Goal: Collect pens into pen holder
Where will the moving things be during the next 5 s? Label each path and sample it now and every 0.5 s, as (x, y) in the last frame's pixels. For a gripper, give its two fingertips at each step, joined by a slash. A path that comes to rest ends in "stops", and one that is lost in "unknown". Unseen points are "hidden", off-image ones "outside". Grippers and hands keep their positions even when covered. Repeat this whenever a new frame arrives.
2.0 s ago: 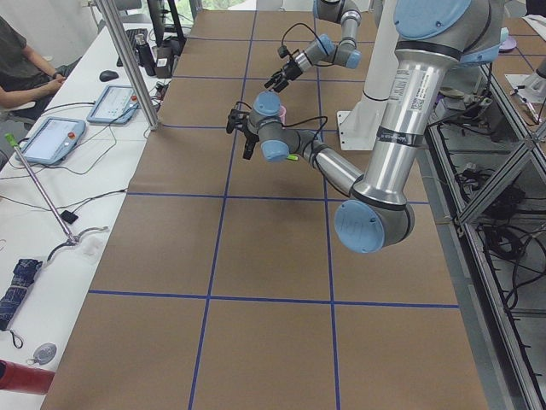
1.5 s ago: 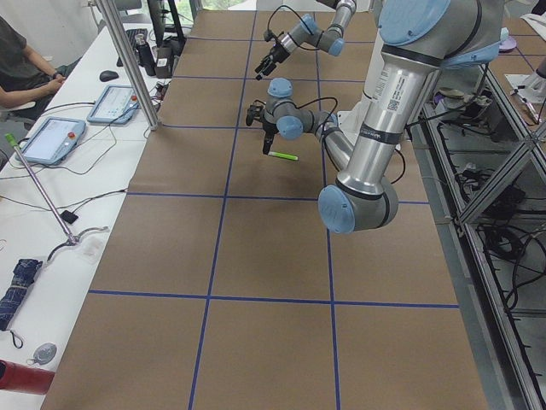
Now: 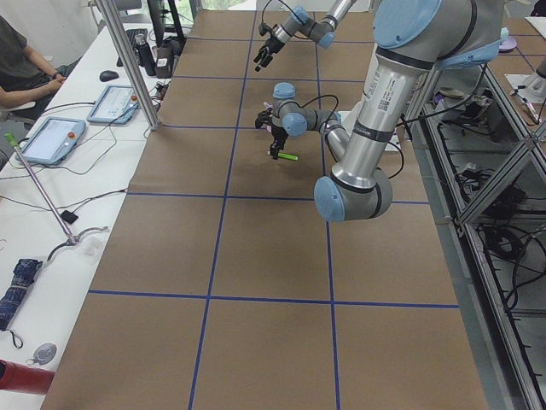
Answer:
green highlighter pen: (283, 155) (283, 155) (283, 155) (283, 155) (283, 156) (283, 154) (277, 132) (272, 110) (270, 99) (271, 101) (272, 103)
robot's left gripper: (275, 159)/(281, 150) (275, 159)/(280, 151) (276, 159)/(280, 152) (276, 158)/(280, 152) (276, 158)/(279, 153) (277, 157)/(278, 154) (276, 145)/(278, 143) (270, 112)/(272, 109) (262, 92)/(263, 89) (267, 94)/(268, 91) (268, 100)/(269, 97)

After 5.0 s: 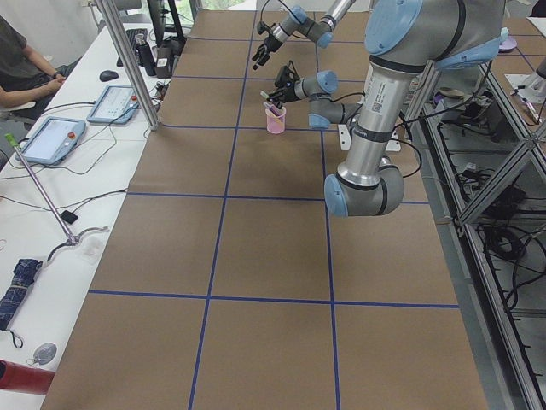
green highlighter pen: (272, 103) (272, 104) (272, 104) (271, 104) hidden hidden hidden (275, 118) stops
robot's left gripper: (268, 100)/(269, 97) (267, 100)/(268, 97) (267, 101)/(268, 98) (266, 102)/(268, 99) (266, 103)/(272, 89) (252, 102)/(261, 86) (214, 142)/(223, 125) (197, 201)/(210, 182) (206, 253)/(213, 226) (223, 283)/(228, 254) (220, 290)/(225, 262)
robot's right gripper: (253, 71)/(253, 63) (253, 71)/(253, 63) (254, 71)/(253, 63) (254, 70)/(253, 62) (253, 70)/(253, 62) (248, 62)/(248, 53) (240, 44)/(239, 35) (245, 28)/(243, 21) (252, 24)/(250, 18) stops

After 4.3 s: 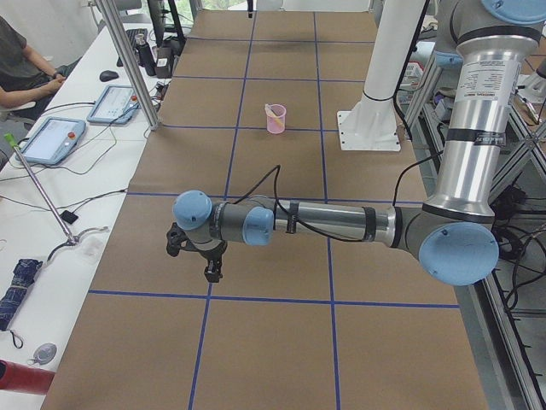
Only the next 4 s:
robot's left gripper: (220, 277)/(225, 248) (220, 289)/(226, 260) (223, 292)/(227, 263) (225, 294)/(228, 264) stops

